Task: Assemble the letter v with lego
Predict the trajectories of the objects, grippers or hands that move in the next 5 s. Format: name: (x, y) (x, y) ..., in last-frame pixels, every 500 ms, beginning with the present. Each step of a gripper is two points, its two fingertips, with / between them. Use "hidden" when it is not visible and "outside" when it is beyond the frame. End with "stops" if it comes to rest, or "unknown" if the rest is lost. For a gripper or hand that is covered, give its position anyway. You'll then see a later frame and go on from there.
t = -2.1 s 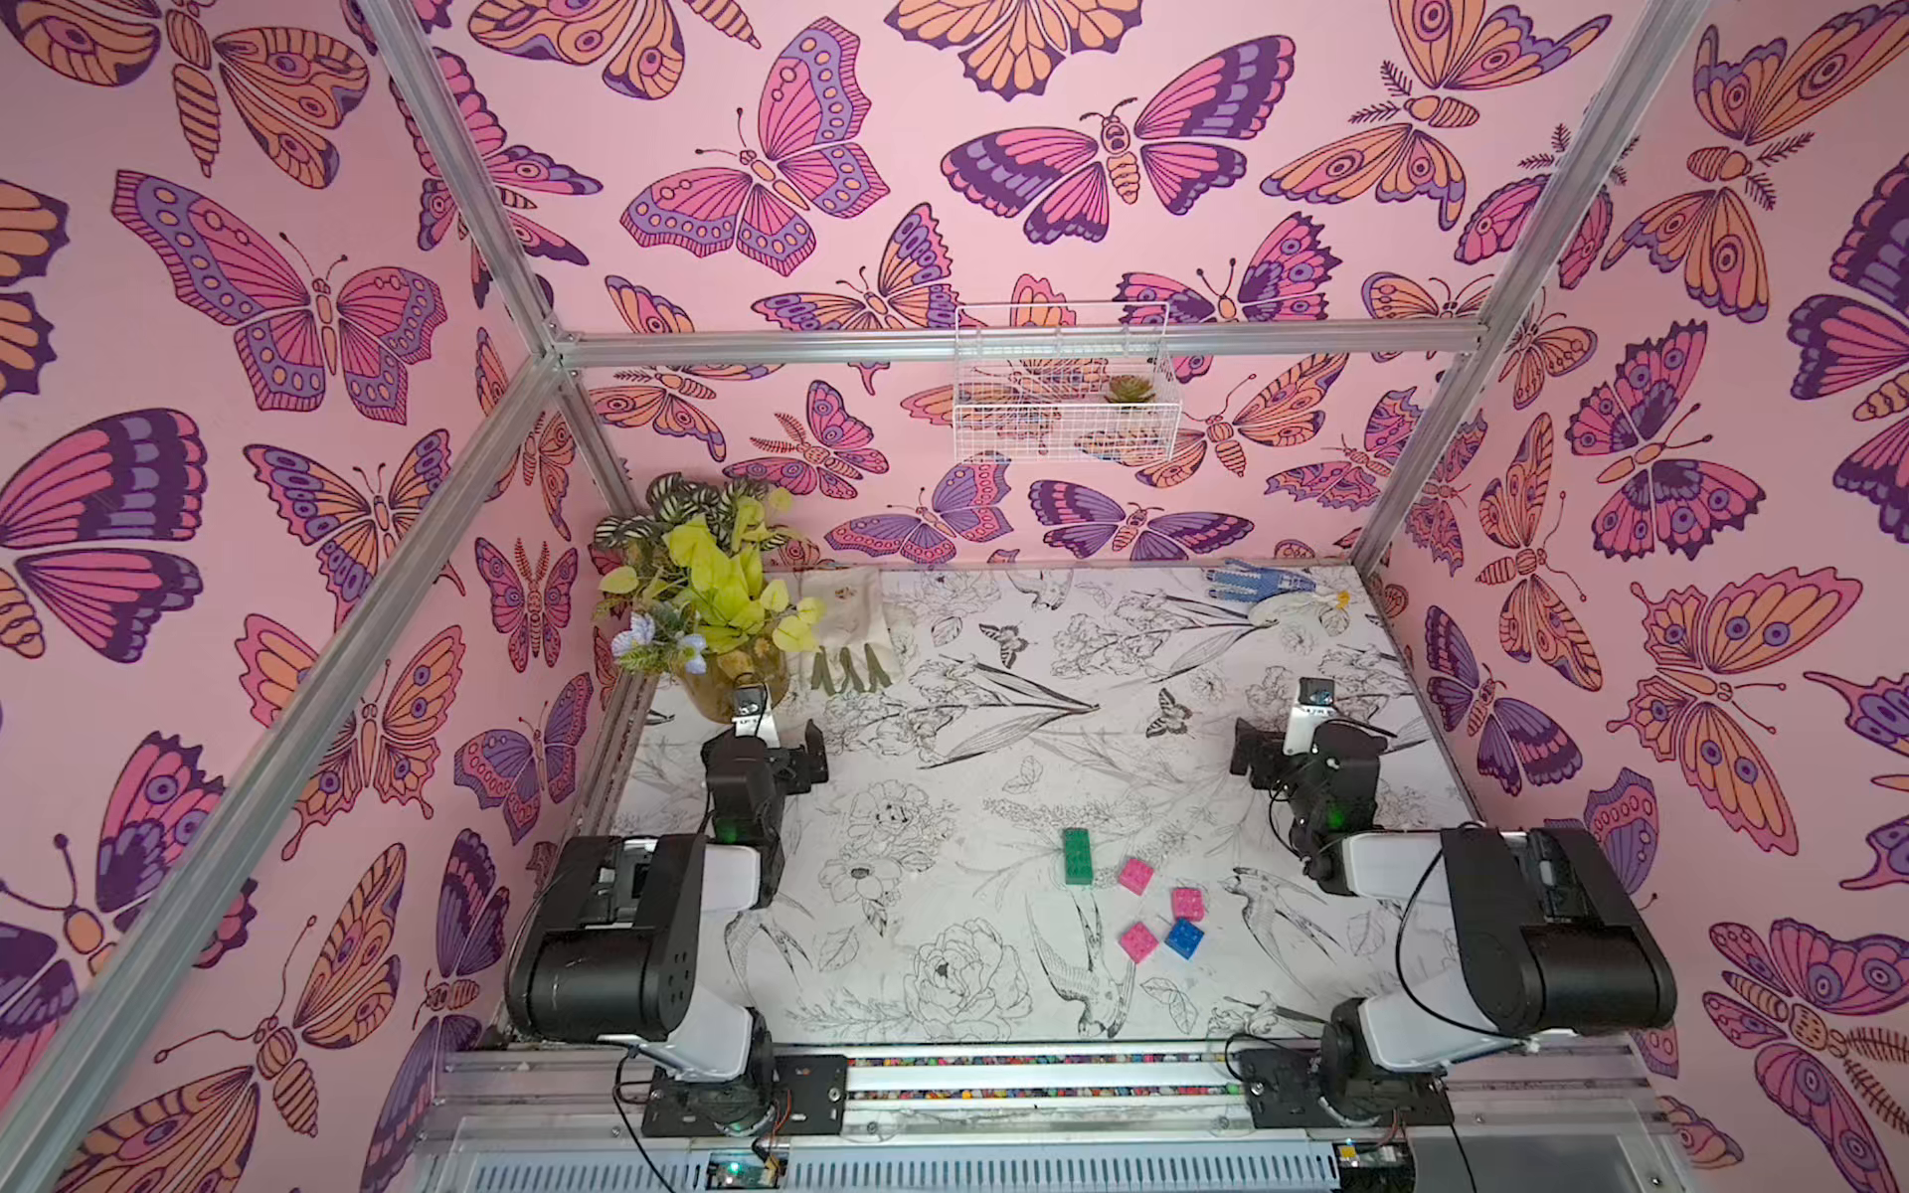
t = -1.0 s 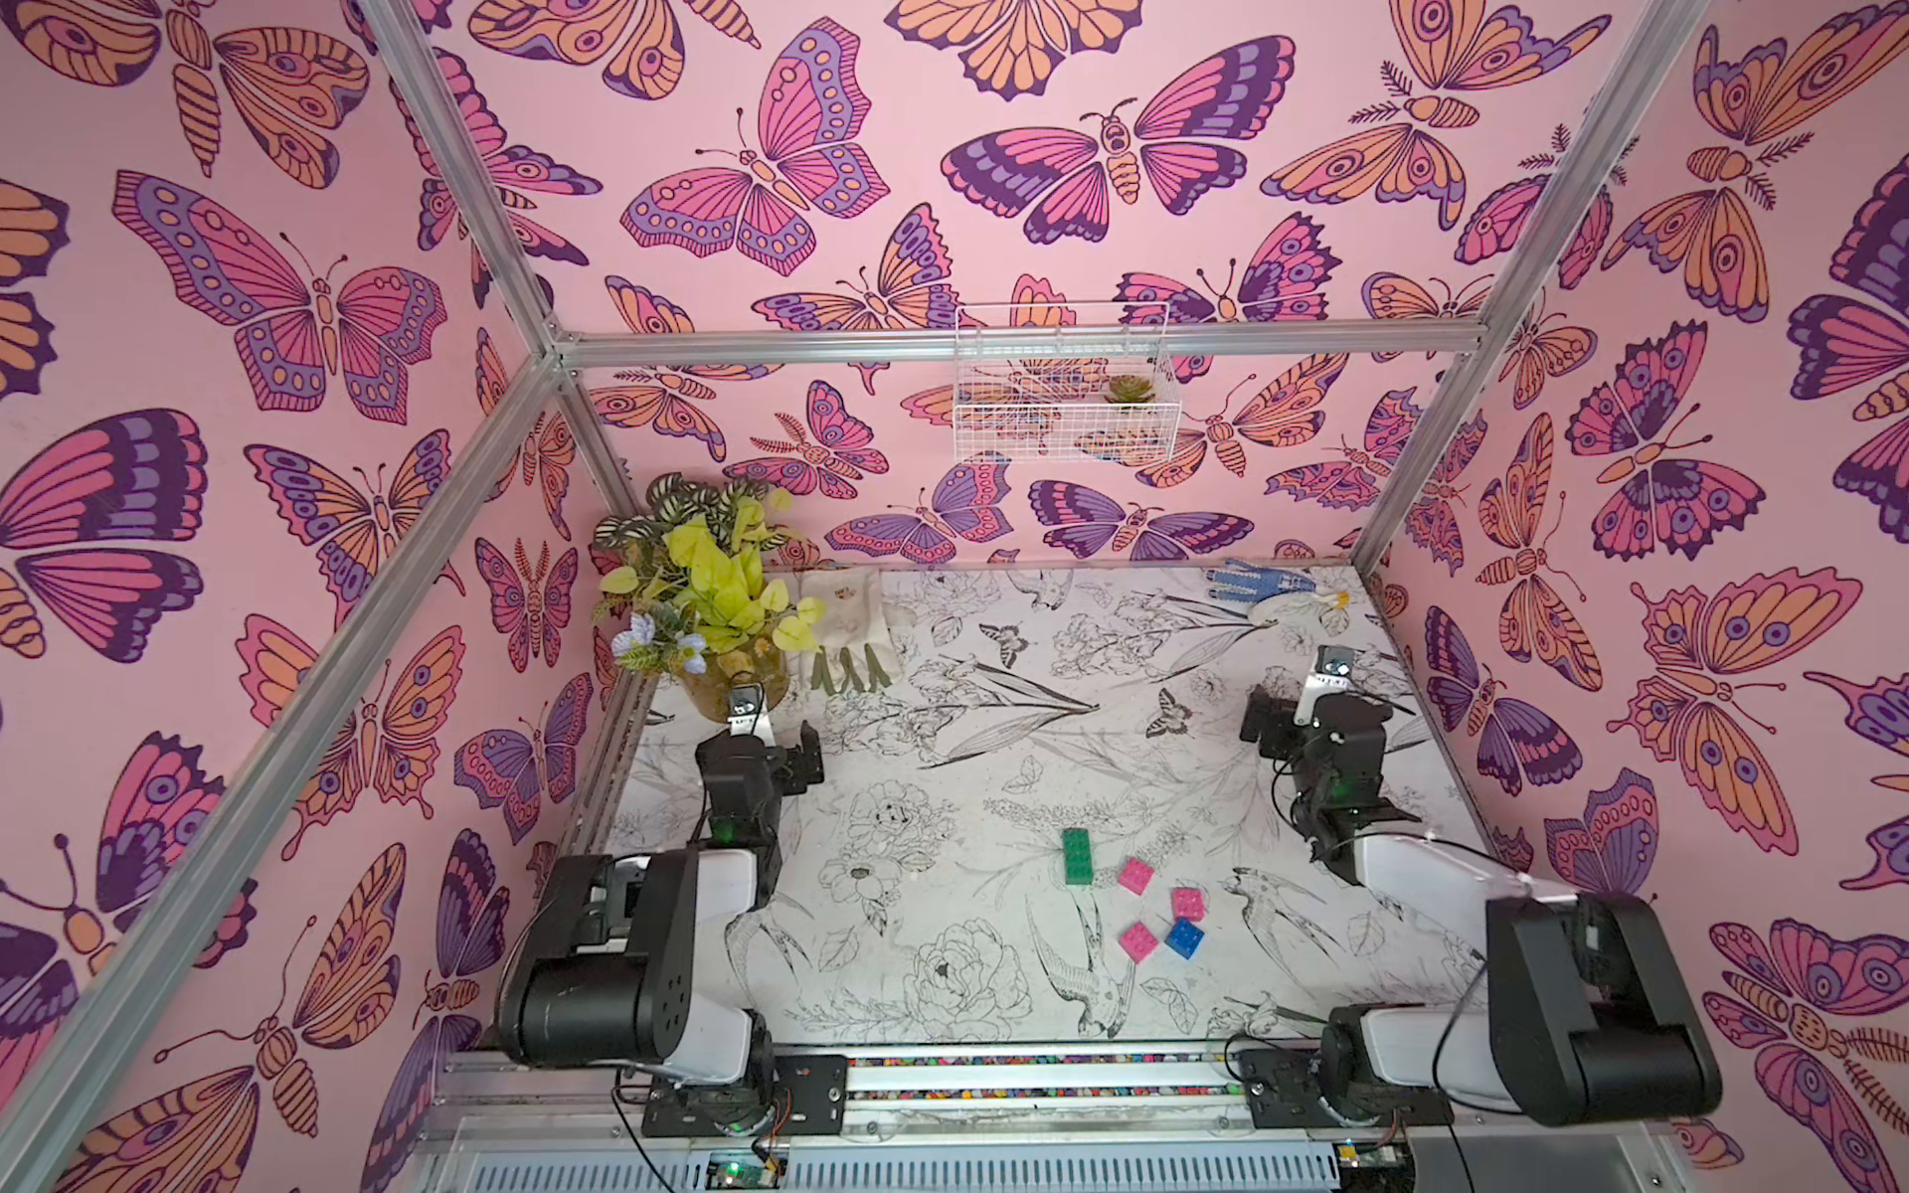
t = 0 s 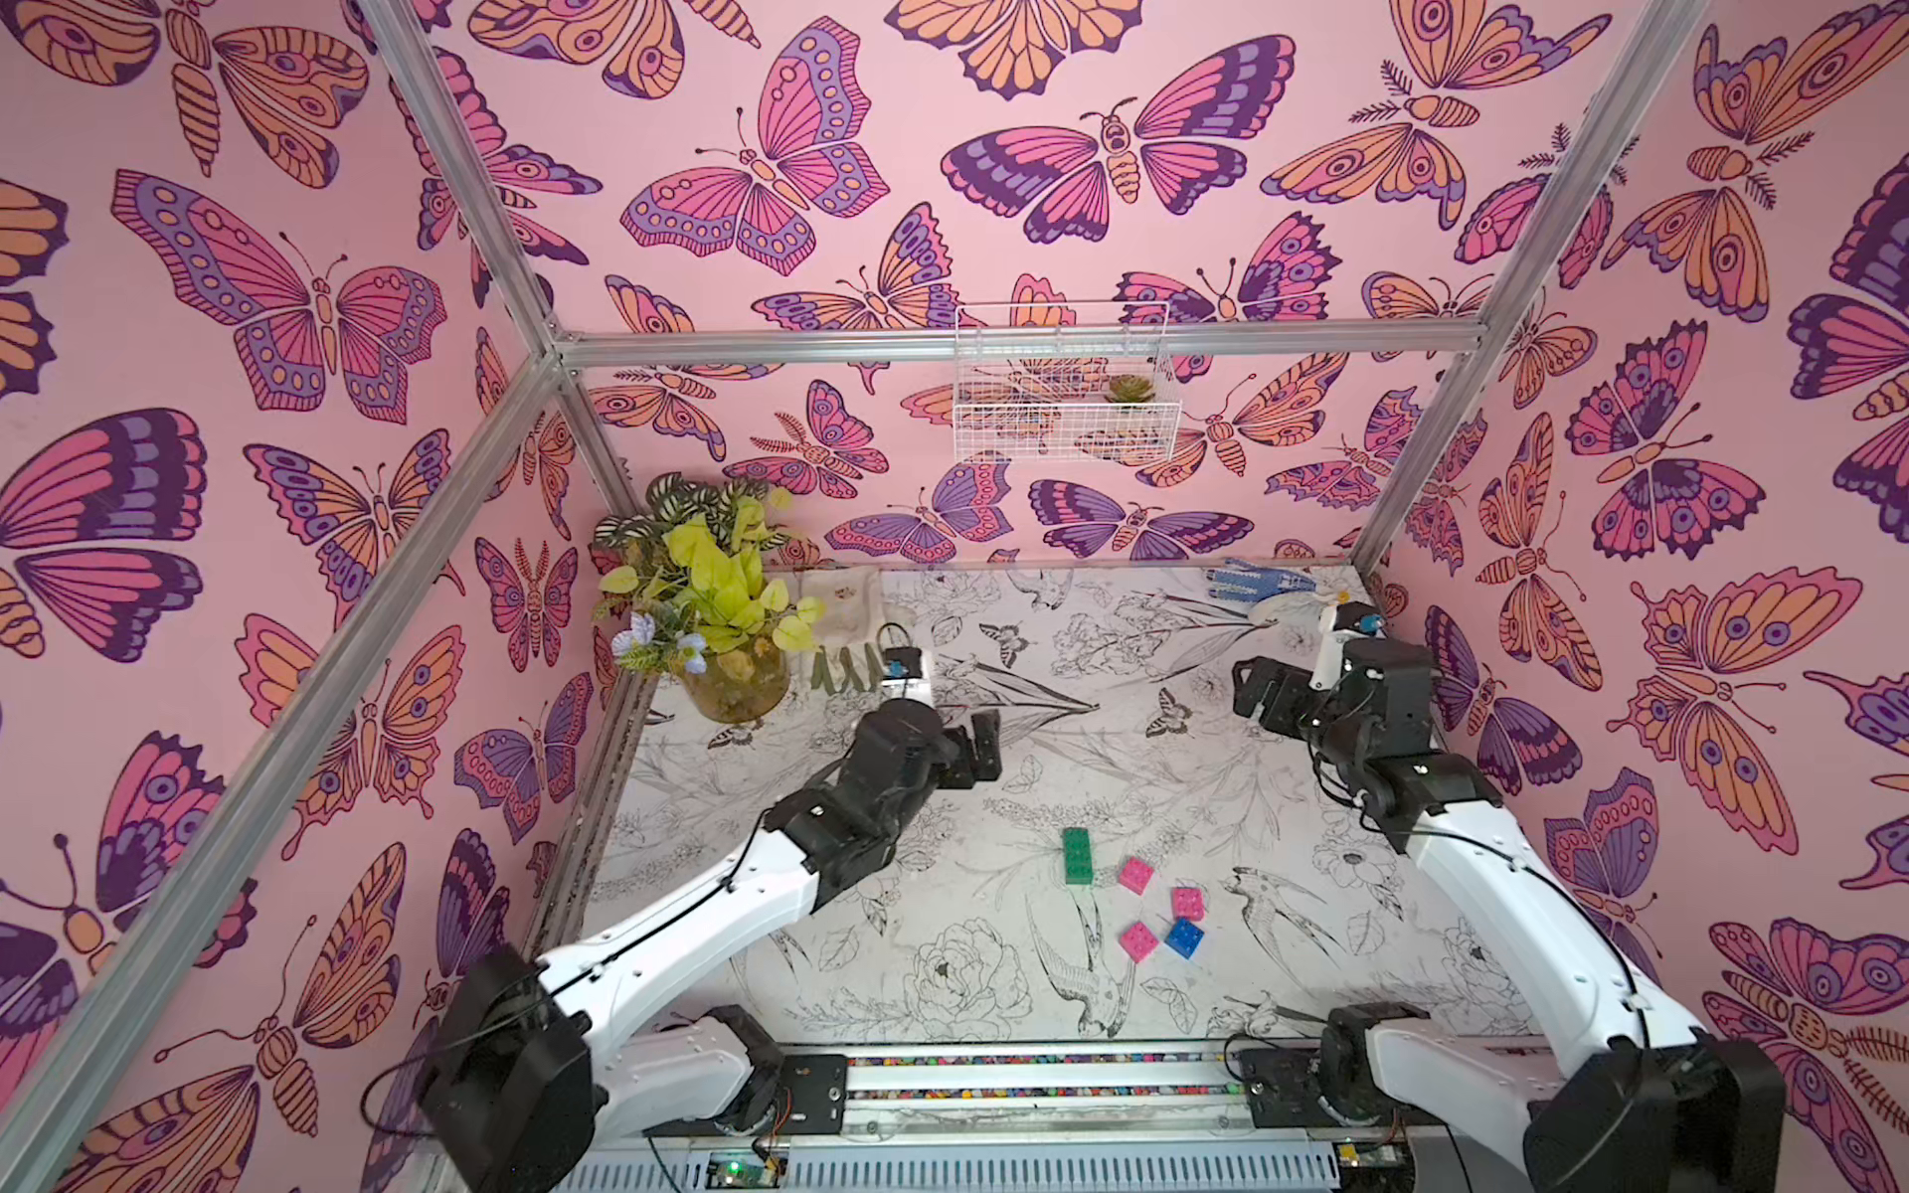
green rectangular lego brick: (1077, 856) (1077, 856) (1077, 856) hidden hidden hidden hidden (1014, 775) stops
robot's left gripper: (920, 717)/(996, 714) (1002, 756)/(1079, 765) (1017, 799)/(1086, 811) (1043, 839)/(1107, 848) (1057, 842)/(1108, 847) (1061, 851)/(1097, 856) (1056, 842)/(1081, 847) (1026, 747)/(1047, 759) (1005, 761)/(1020, 778) stops
robot's right gripper: (1235, 668)/(1306, 689) (1228, 688)/(1299, 709) (1223, 699)/(1293, 721) (1221, 700)/(1290, 721) (1218, 700)/(1288, 721) (1217, 700)/(1285, 721) (1215, 699)/(1283, 720) stops

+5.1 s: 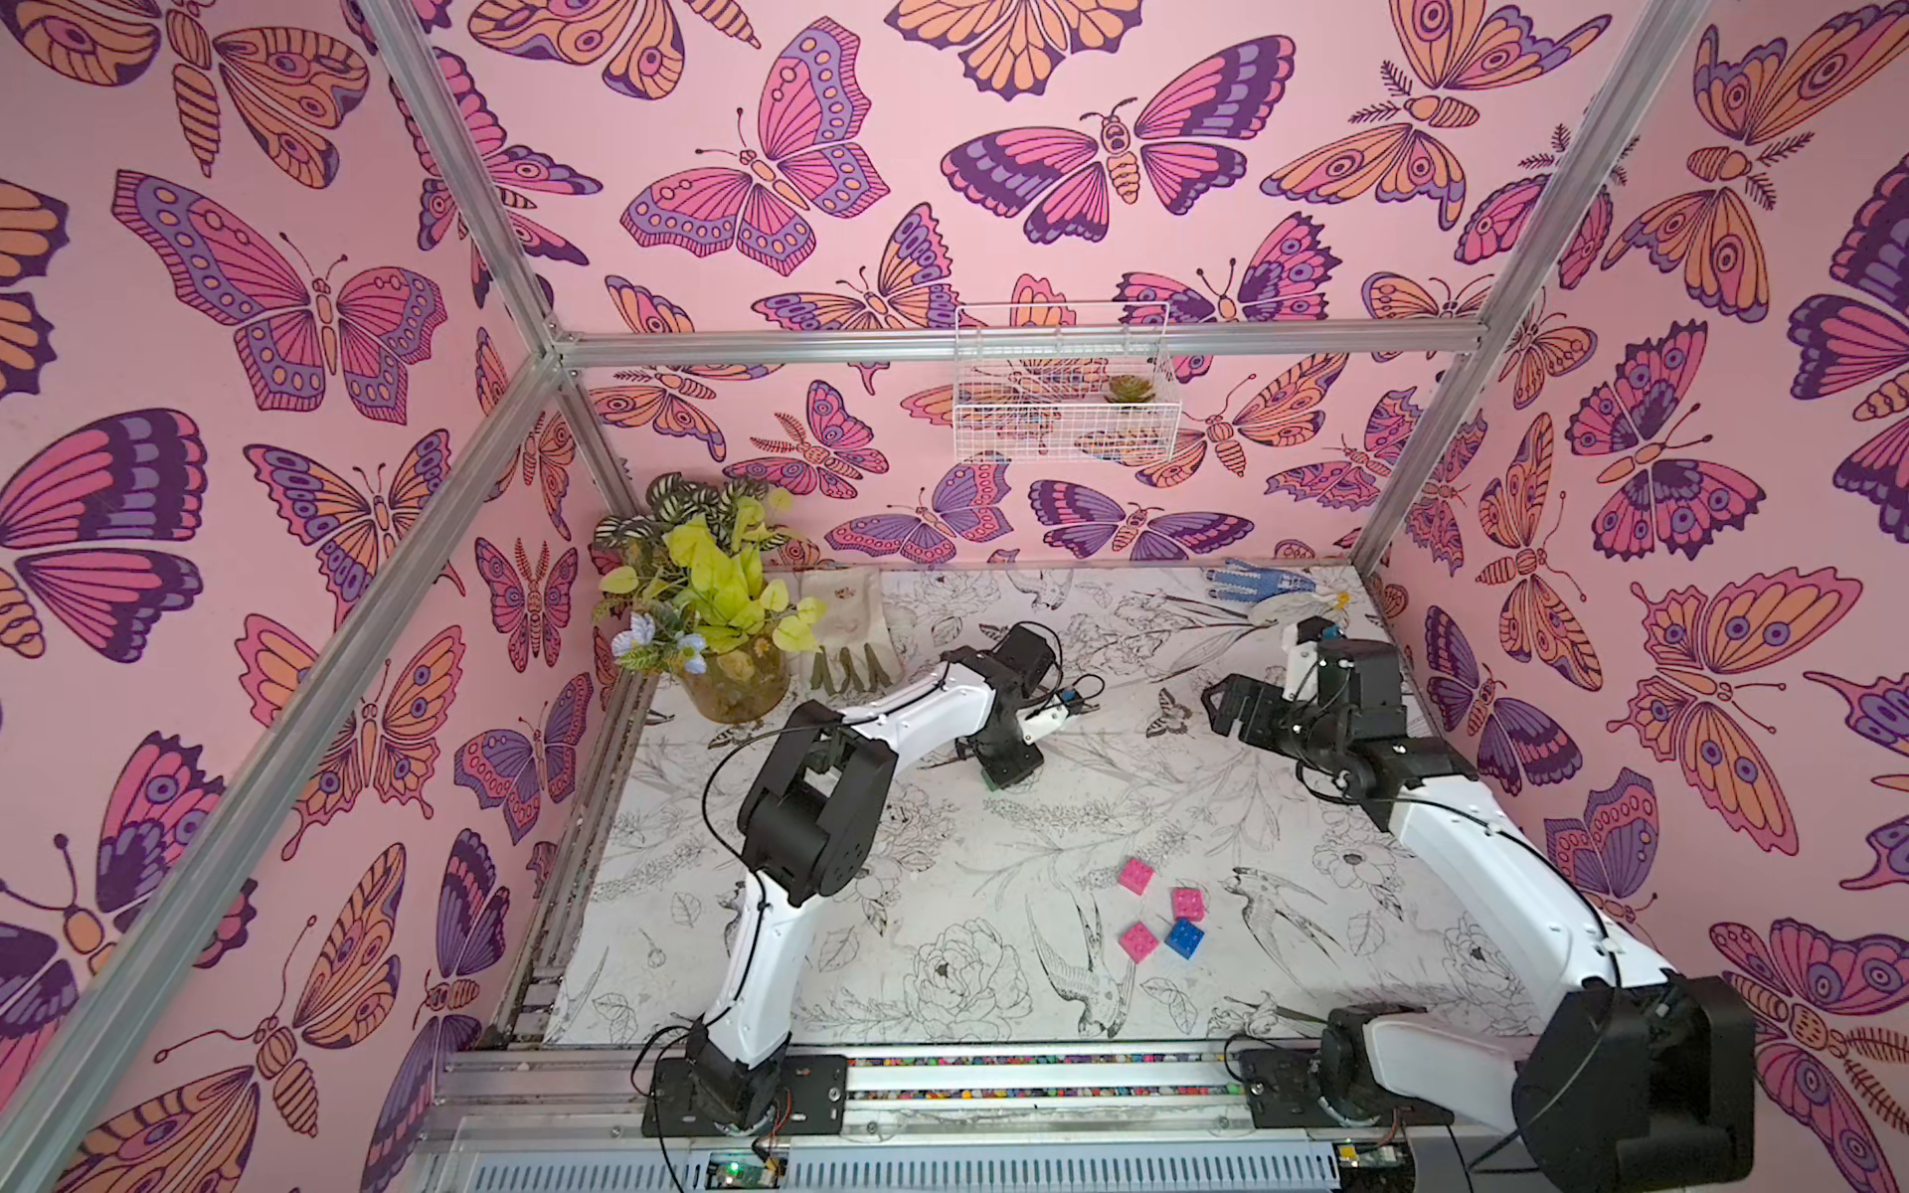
robot's left gripper: (1009, 762)/(1022, 781) (1005, 759)/(1020, 781) (1007, 706)/(1039, 746) (1053, 784)/(1087, 835) (1083, 862)/(1123, 924) (1112, 891)/(1158, 960) (1121, 903)/(1162, 963) (1121, 918)/(1154, 966) (1116, 919)/(1143, 955) (1105, 860)/(1142, 899) (1097, 886)/(1138, 935)
robot's right gripper: (1204, 695)/(1268, 716) (1201, 695)/(1264, 716) (1199, 701)/(1262, 723) (1205, 711)/(1270, 737) (1243, 716)/(1309, 753) (1236, 719)/(1301, 755) (1232, 718)/(1295, 755) (1231, 718)/(1293, 754) stops

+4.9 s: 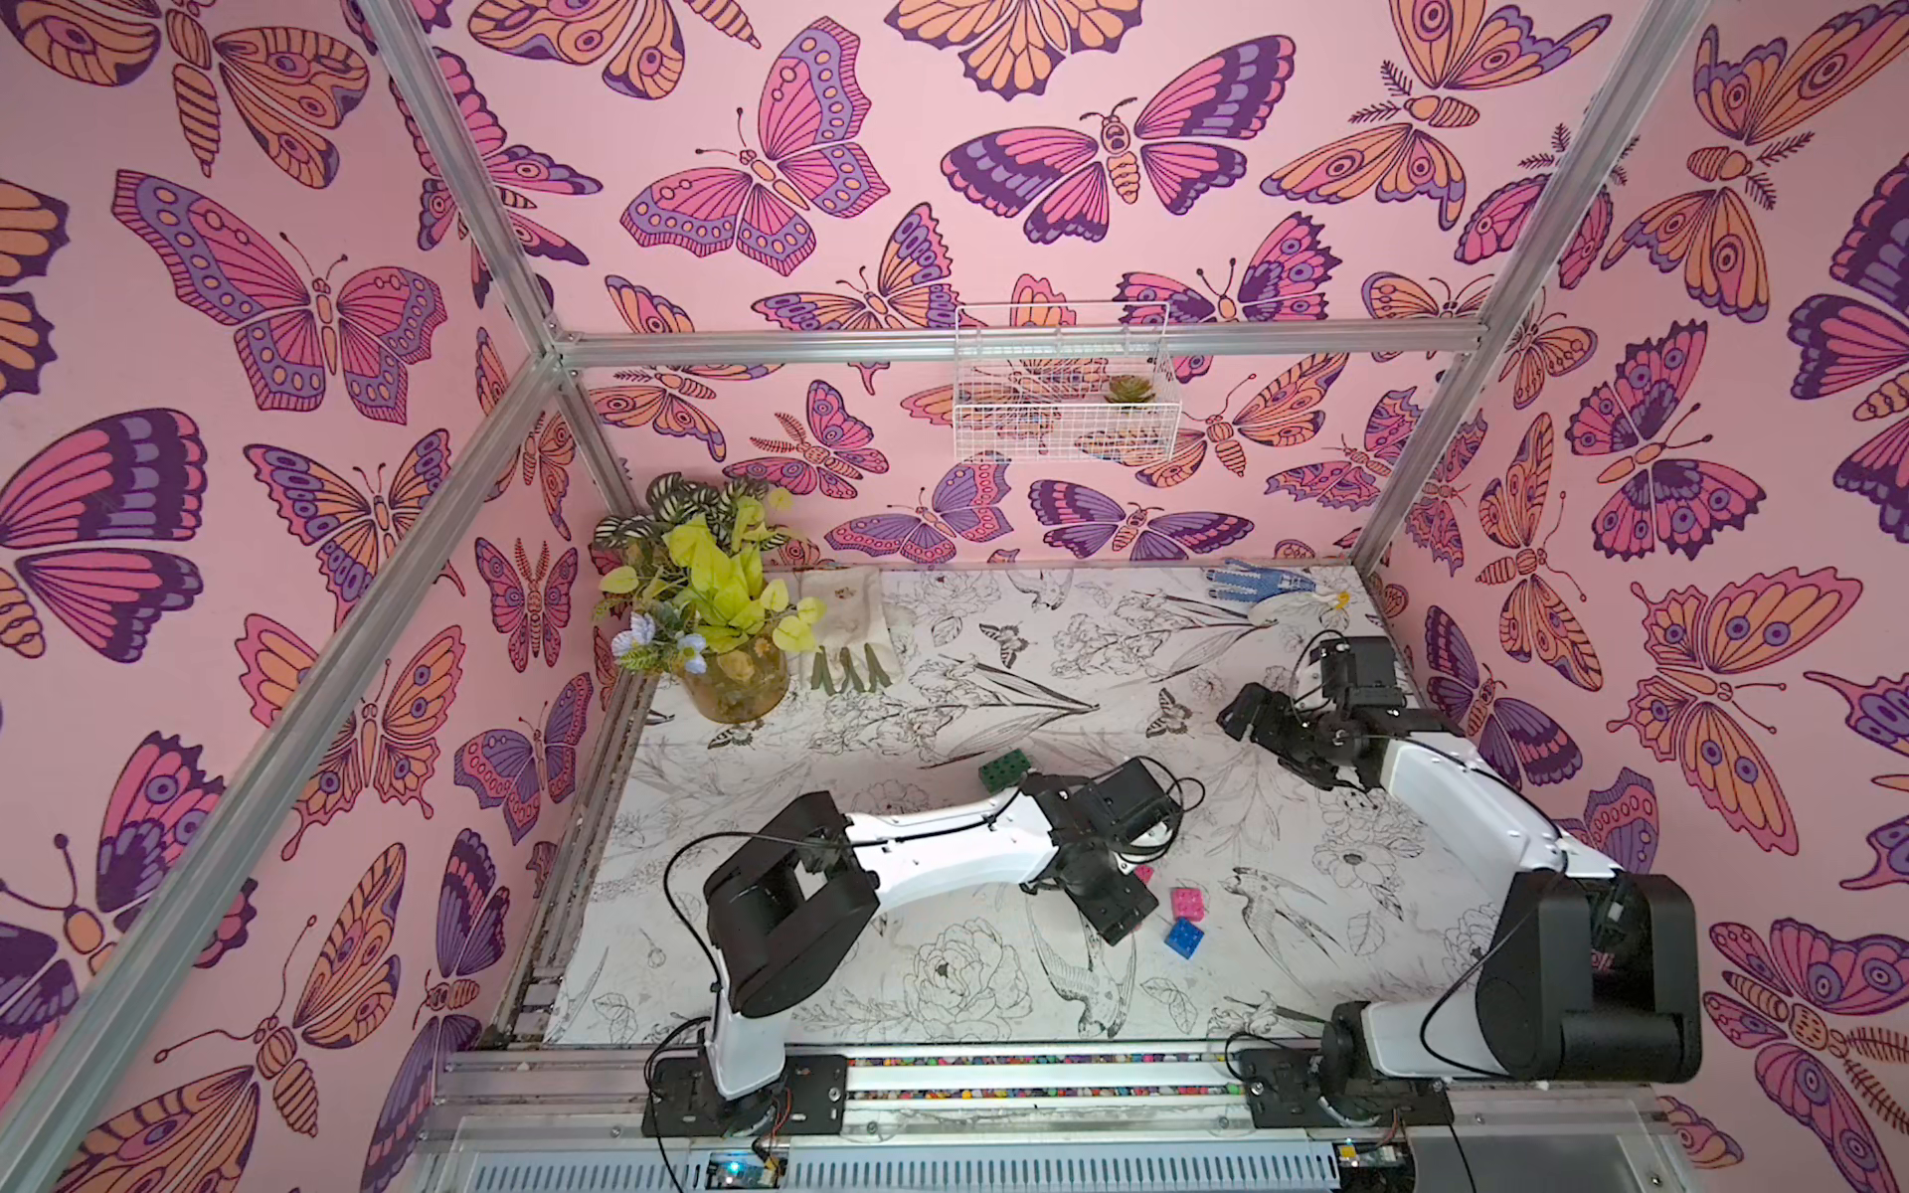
robot's left gripper: (1095, 879)/(1137, 928) (1100, 903)/(1136, 948) (1108, 913)/(1131, 941) (1113, 909)/(1131, 930) (1112, 901)/(1131, 921) (1127, 864)/(1148, 883) stops

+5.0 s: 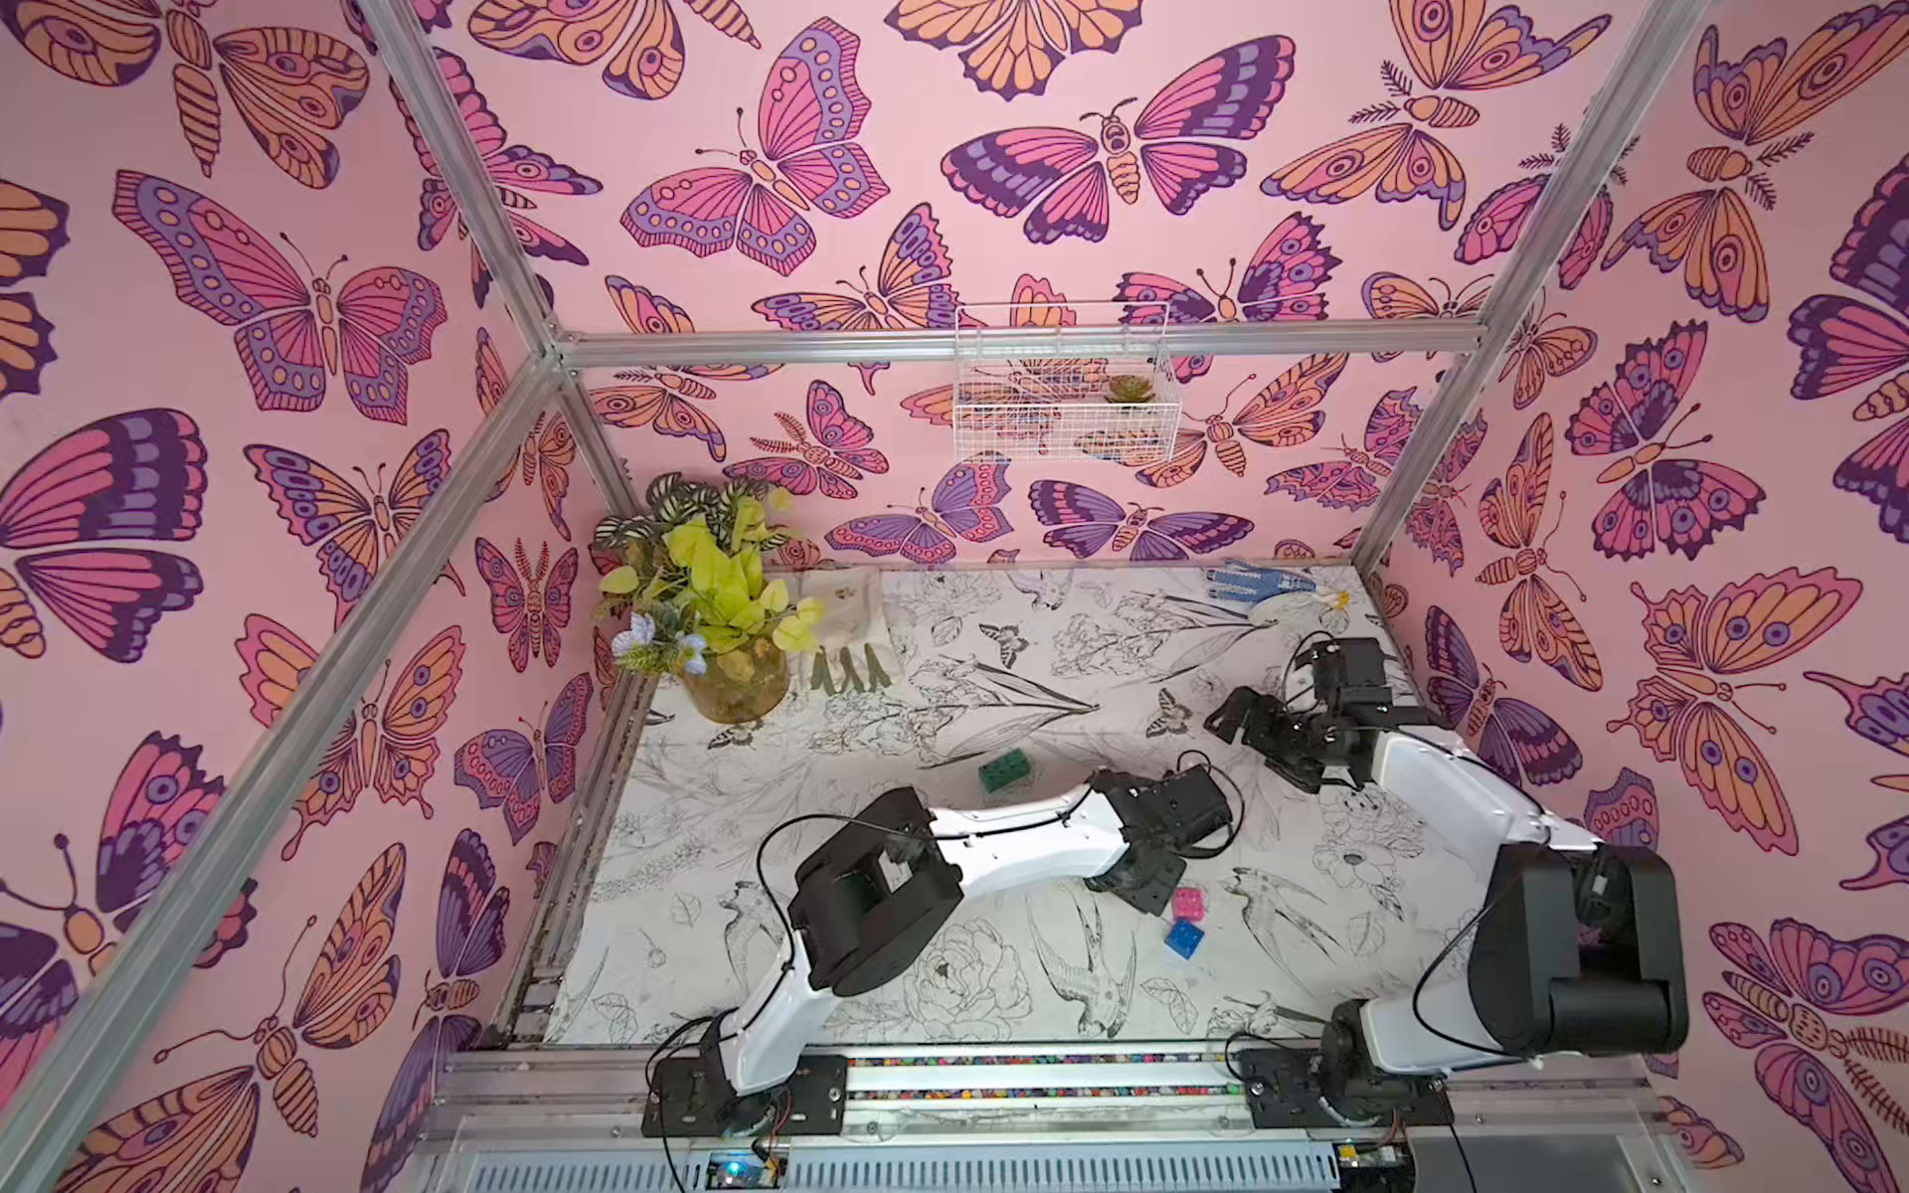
robot's left gripper: (1121, 876)/(1145, 891) (1117, 879)/(1141, 893) (1111, 882)/(1134, 898) (1114, 877)/(1138, 893) (1112, 879)/(1135, 894) (1112, 878)/(1135, 894) (1112, 879)/(1135, 895) (1111, 882)/(1135, 896) (1099, 886)/(1121, 903) (1098, 885)/(1121, 903) (1068, 882)/(1118, 921)

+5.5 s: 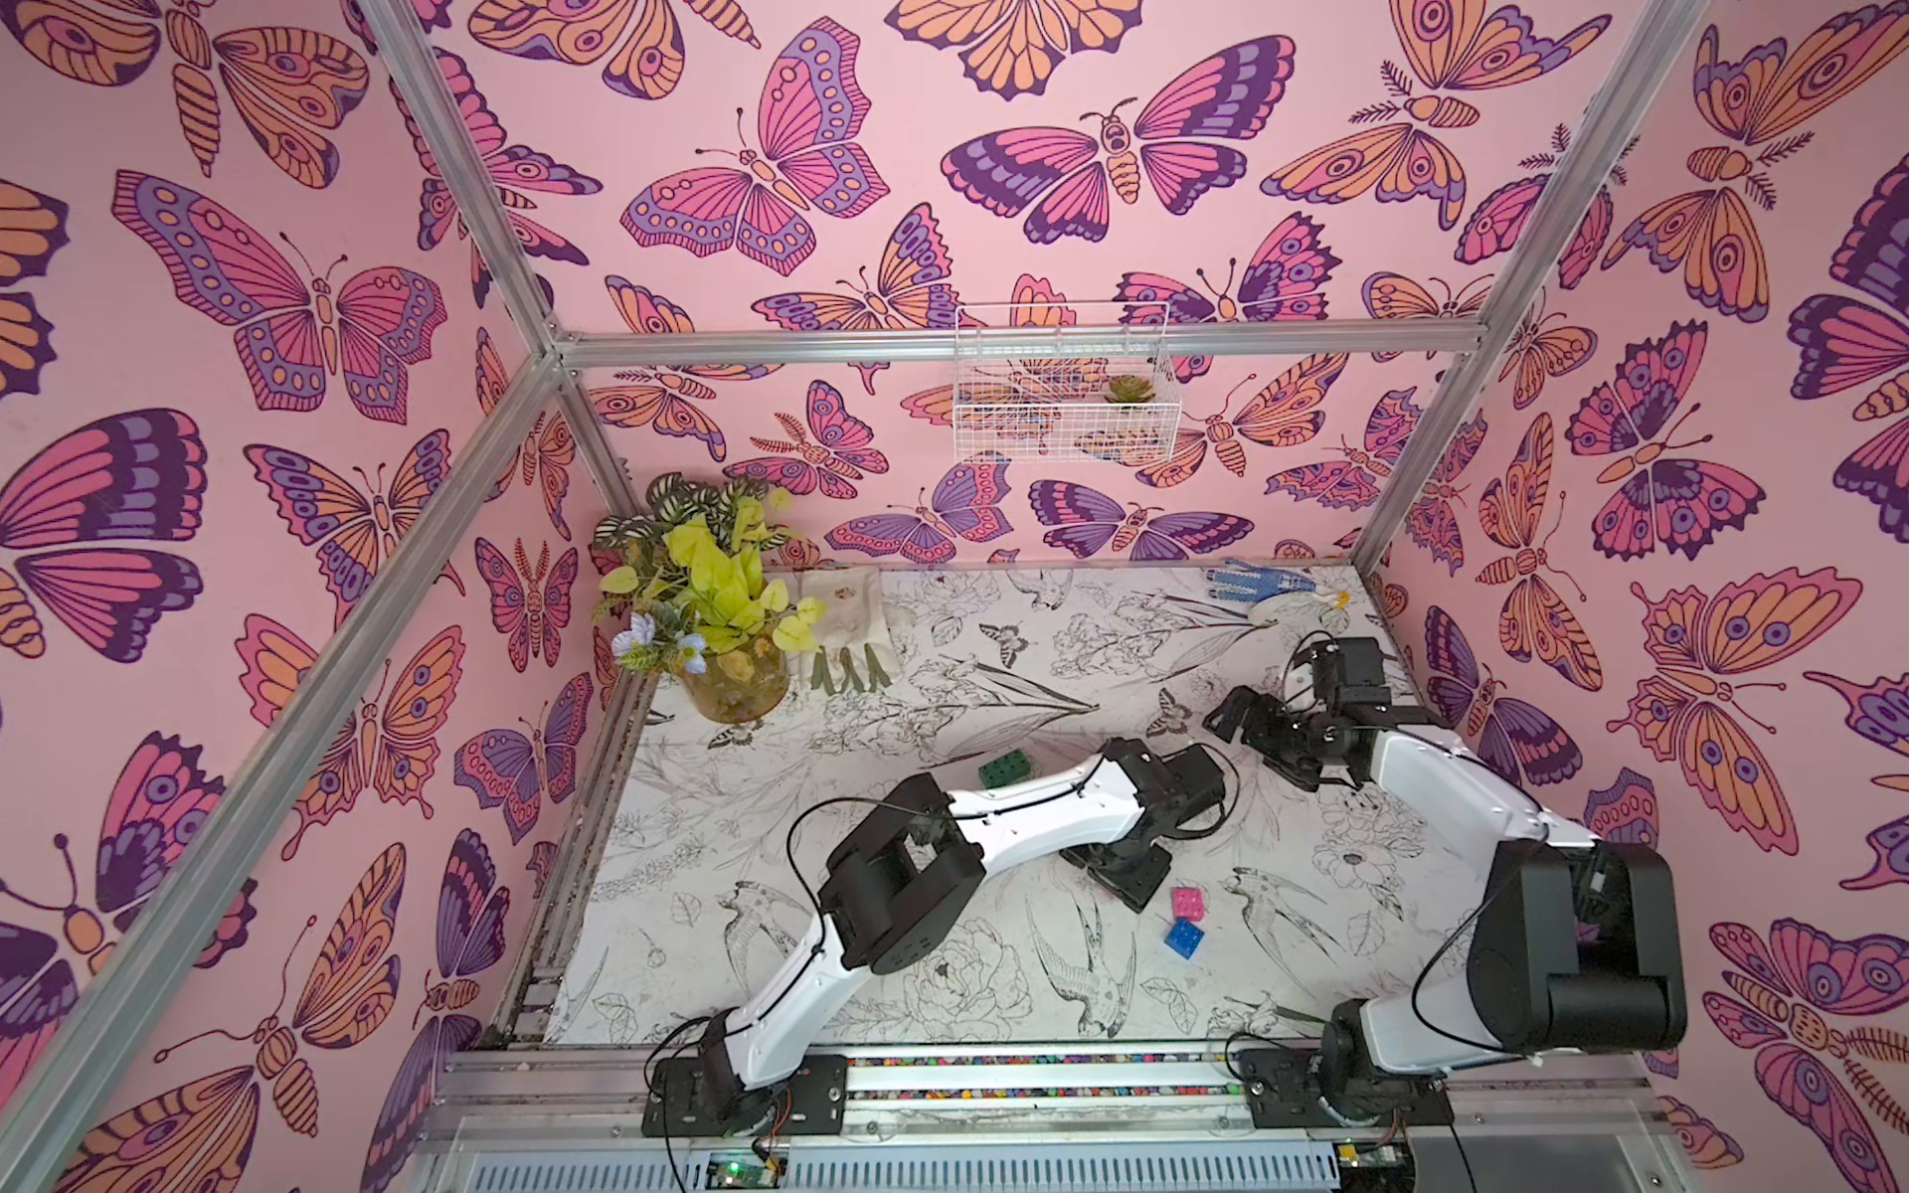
robot's left gripper: (1088, 867)/(1132, 901) (1089, 871)/(1129, 903) (1102, 876)/(1128, 896) (1103, 877)/(1125, 895) (1052, 789)/(1075, 805) (980, 752)/(998, 770) (975, 765)/(991, 782) stops
robot's right gripper: (1206, 722)/(1261, 758) (1205, 722)/(1261, 758) (1205, 722)/(1261, 758) (1204, 720)/(1259, 756) (1190, 720)/(1244, 753) (1138, 720)/(1194, 743) stops

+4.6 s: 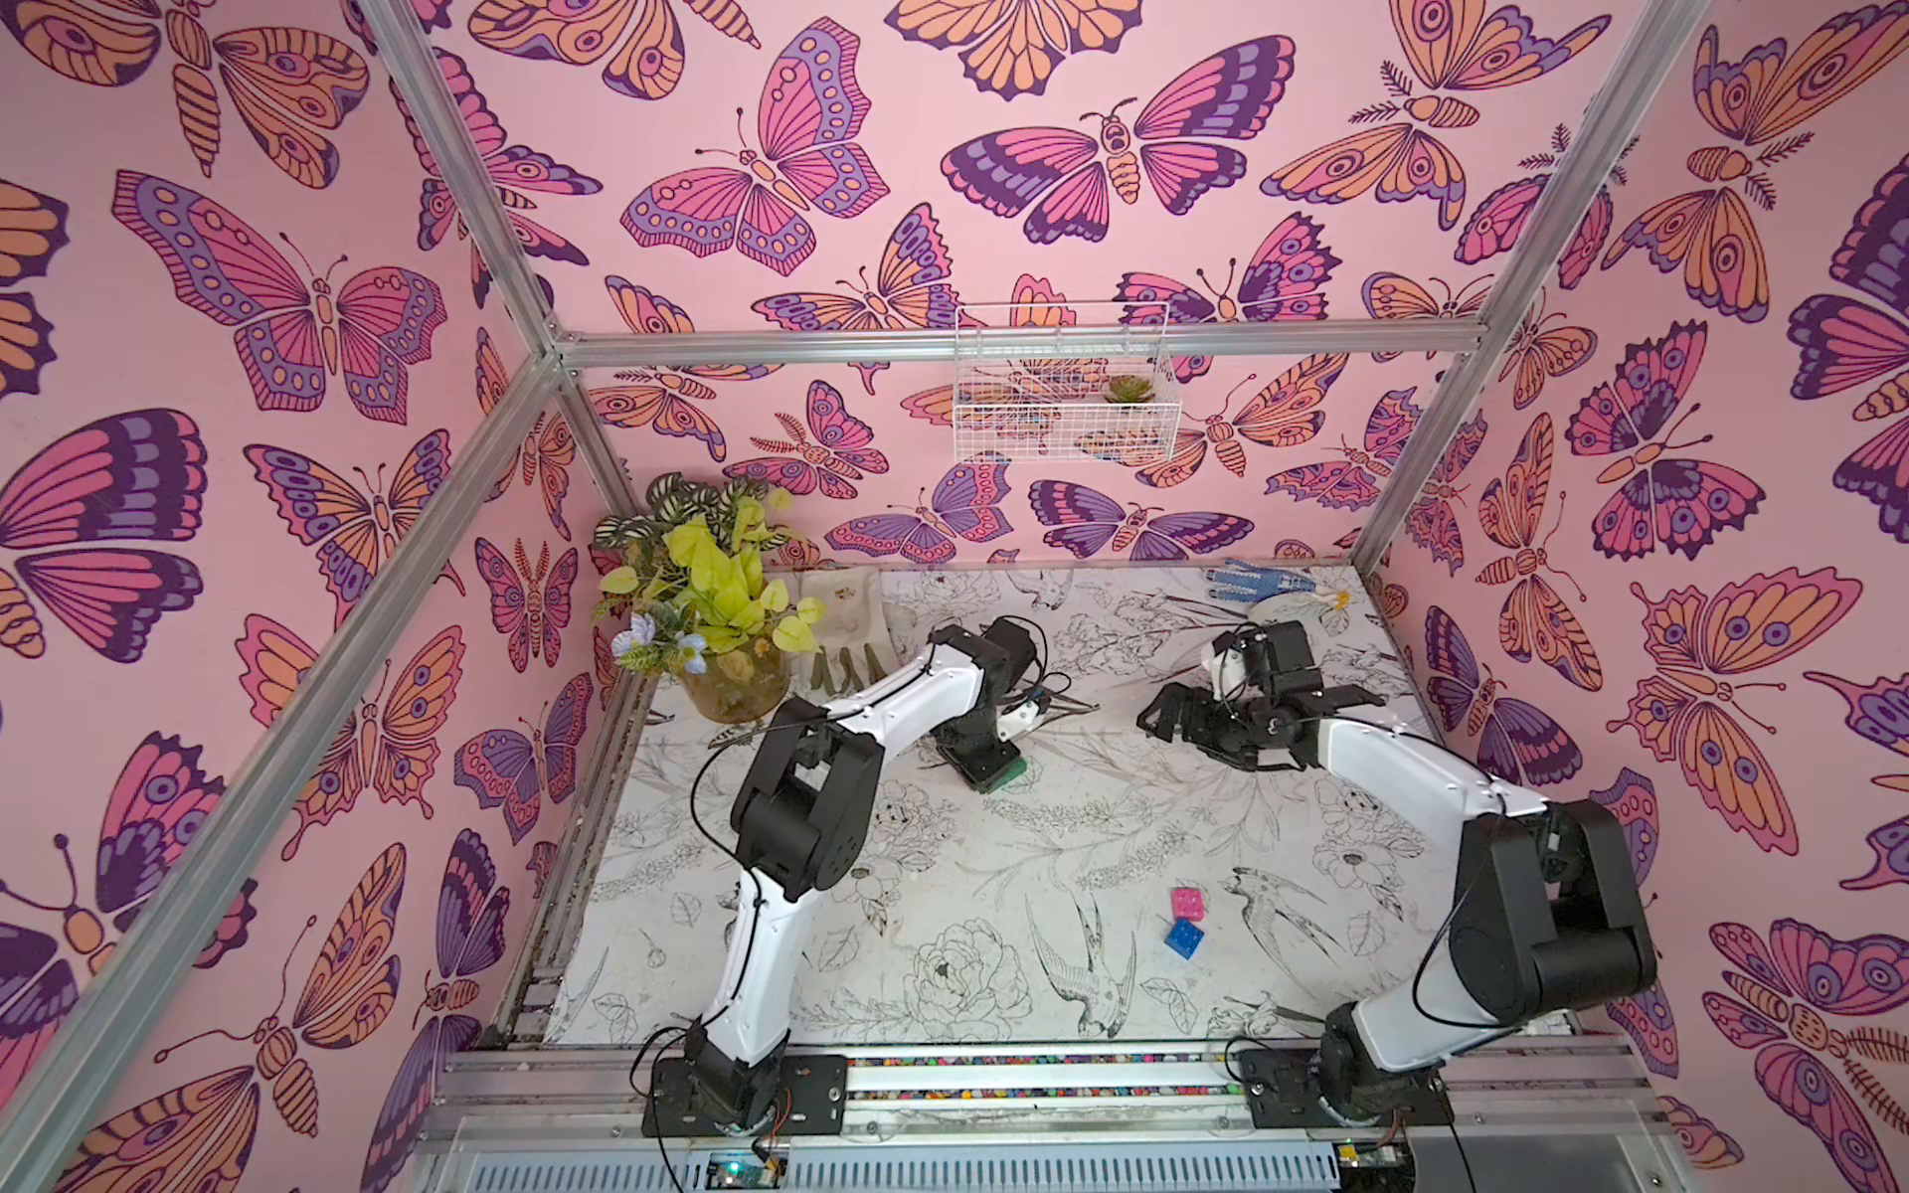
robot's left gripper: (973, 775)/(989, 792) (972, 777)/(987, 794) (970, 777)/(986, 795) (968, 779)/(984, 796) (969, 780)/(986, 797) (962, 770)/(1001, 805) (991, 688)/(1052, 726) (971, 751)/(1043, 781) stops
robot's right gripper: (1138, 721)/(1195, 743) (1138, 720)/(1195, 743) (1138, 720)/(1194, 743) (1138, 720)/(1194, 743) (1138, 720)/(1194, 743) (1138, 720)/(1194, 743) (1139, 757)/(1201, 771) (1162, 869)/(1234, 878) (1152, 885)/(1207, 895) (1157, 895)/(1203, 902) (1160, 892)/(1187, 897)

